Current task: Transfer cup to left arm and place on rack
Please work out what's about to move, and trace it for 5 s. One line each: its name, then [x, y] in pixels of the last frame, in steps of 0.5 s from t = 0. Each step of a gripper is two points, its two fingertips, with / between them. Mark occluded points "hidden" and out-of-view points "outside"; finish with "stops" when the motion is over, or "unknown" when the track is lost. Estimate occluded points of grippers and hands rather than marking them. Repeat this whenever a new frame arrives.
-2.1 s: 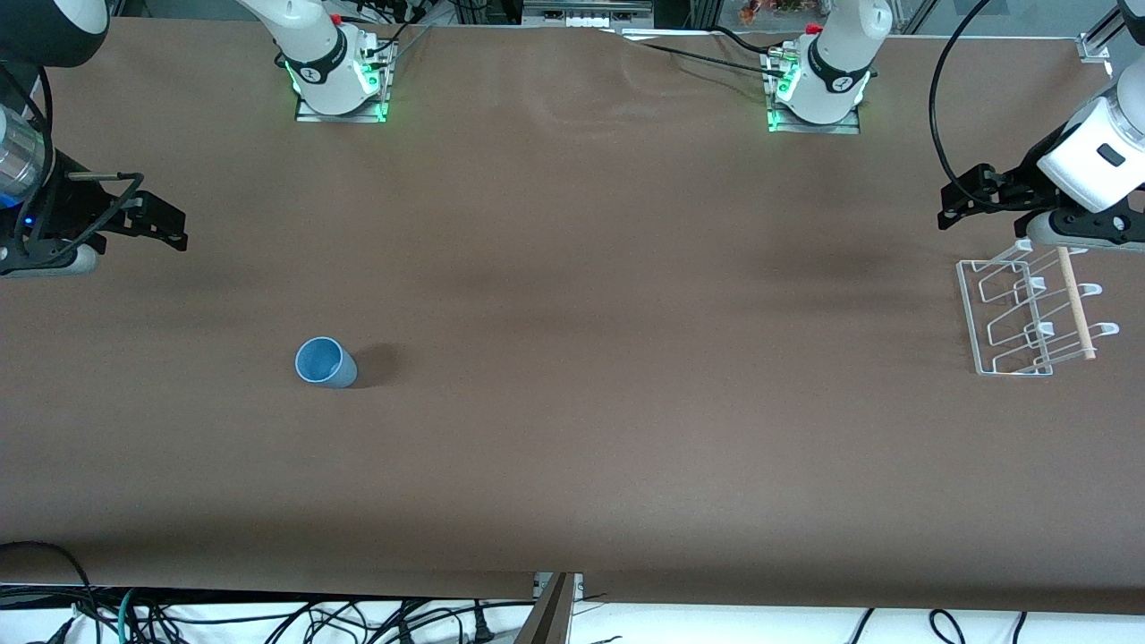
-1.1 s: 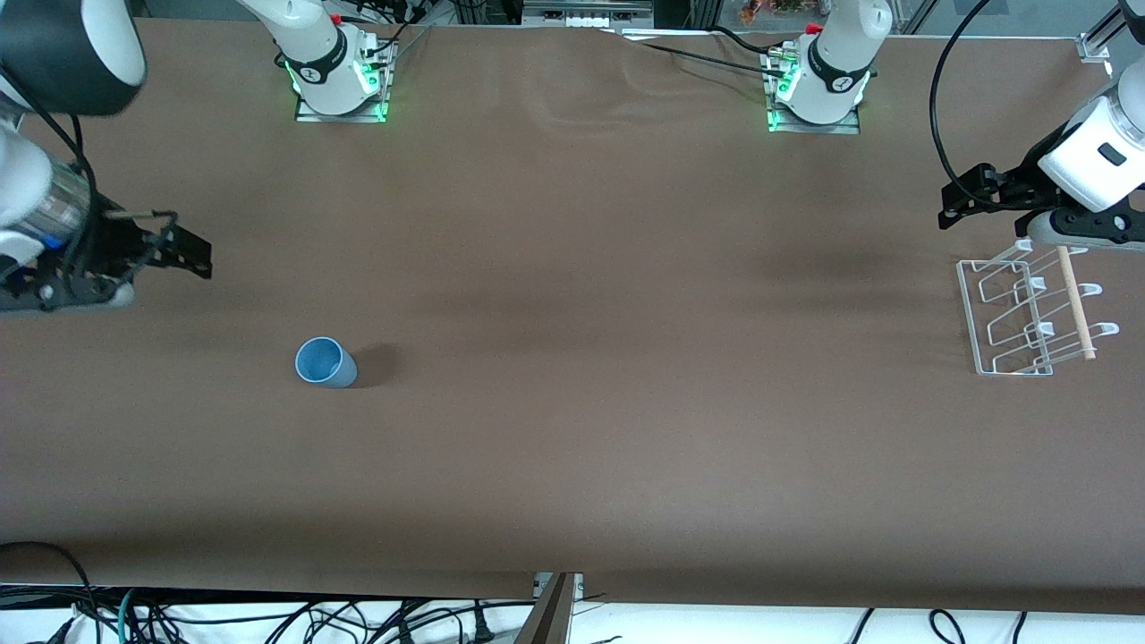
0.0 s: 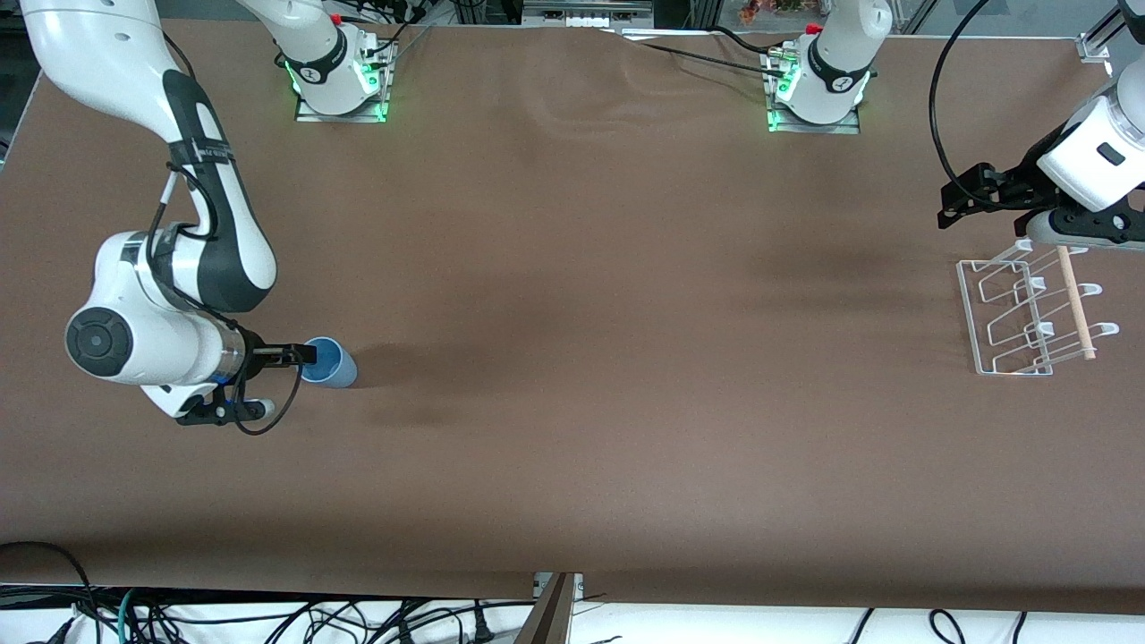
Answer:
blue plastic cup: [326, 363] [326, 363] [326, 363] [372, 368] [420, 373] [513, 362] [602, 348] [640, 329] [675, 313] stops
robot's left gripper: [941, 222]/[1011, 229] [941, 222]/[1011, 229] [941, 222]/[1011, 229] [941, 222]/[1011, 229] [941, 222]/[1011, 229] [931, 220]/[1000, 228] [874, 215]/[928, 248] [816, 249]/[854, 303] [743, 267]/[762, 332] [702, 281]/[709, 344] [689, 291]/[694, 350]
robot's right gripper: [259, 361]/[310, 358] [272, 363]/[320, 360] [287, 359]/[318, 357] [310, 361]/[313, 361] [389, 371]/[391, 371] [510, 356]/[512, 356] [584, 337]/[586, 338] [627, 317]/[629, 317] [651, 306]/[653, 307] stops

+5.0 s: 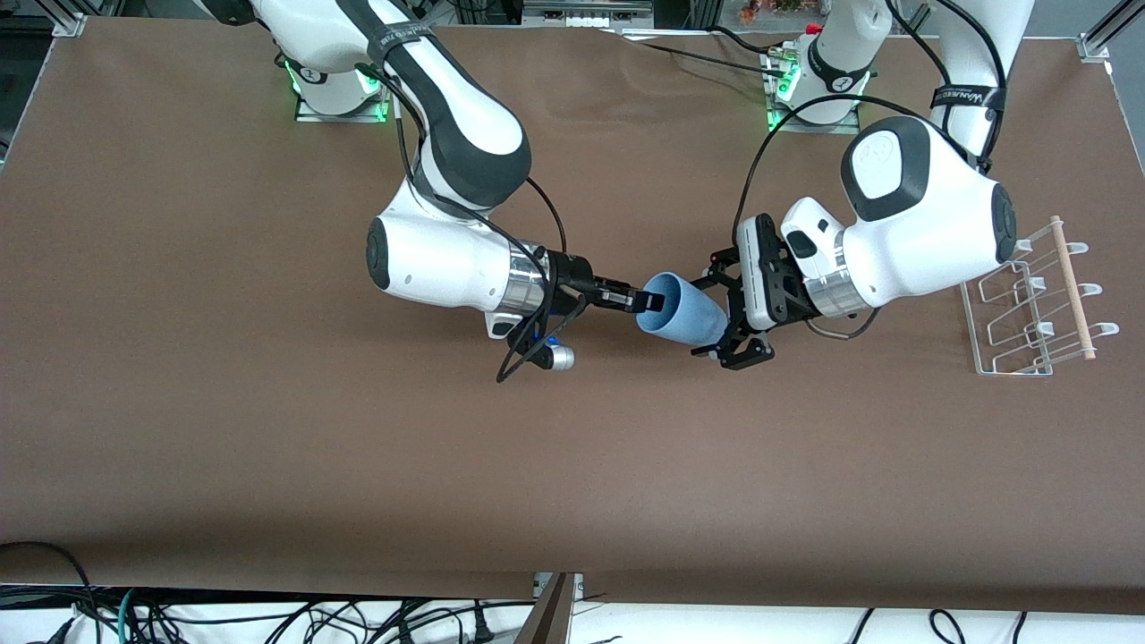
blue plastic cup: [682, 311] [681, 312] [696, 304] [793, 290] hidden [1077, 241] [1069, 254] [1061, 265] [1052, 265] hidden hidden
robot's left gripper: [690, 291]/[695, 351] [685, 299]/[688, 347] [696, 292]/[699, 340] [816, 269]/[820, 316] [970, 246]/[989, 290] [1047, 224]/[1082, 262] [1063, 237]/[1095, 269] [1055, 251]/[1082, 284] [1049, 250]/[1074, 283] [1039, 250]/[1069, 292] [1045, 252]/[1091, 288]
robot's right gripper: [658, 302]/[660, 303] [657, 304]/[659, 305] [619, 313]/[644, 322] [475, 326]/[517, 334] [328, 343]/[376, 339] [222, 335]/[281, 331] [117, 282]/[193, 281] [111, 252]/[186, 254] stops

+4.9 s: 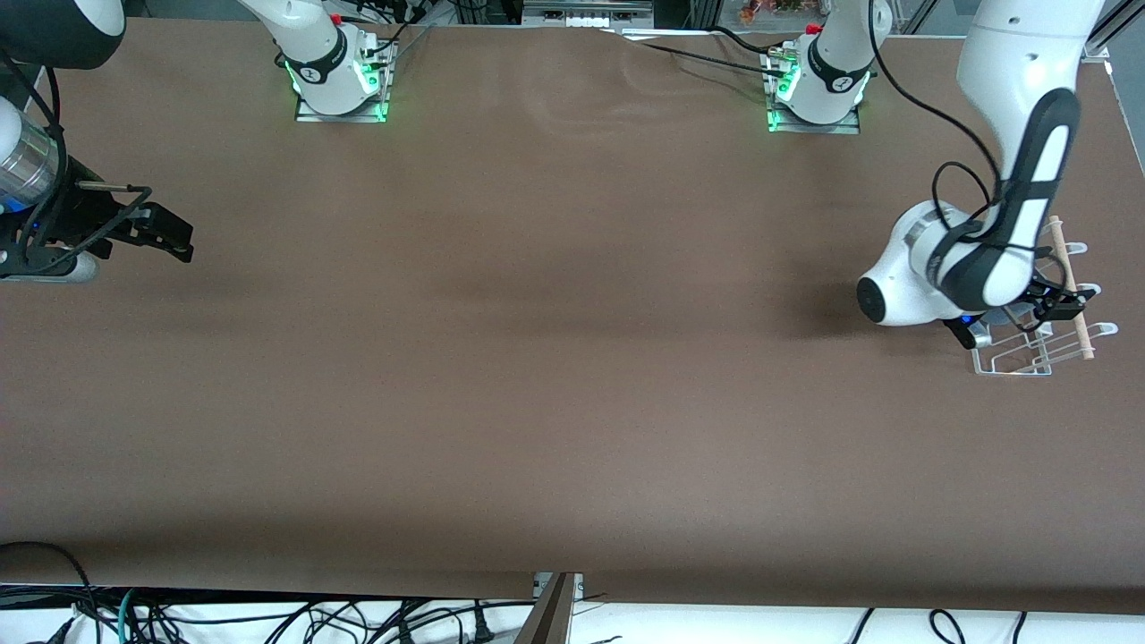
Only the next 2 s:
robot's left gripper: [1049, 253]/[1089, 292] [981, 256]/[1046, 272] [879, 269]/[946, 275] [913, 261]/[989, 266] [919, 224]/[989, 227]

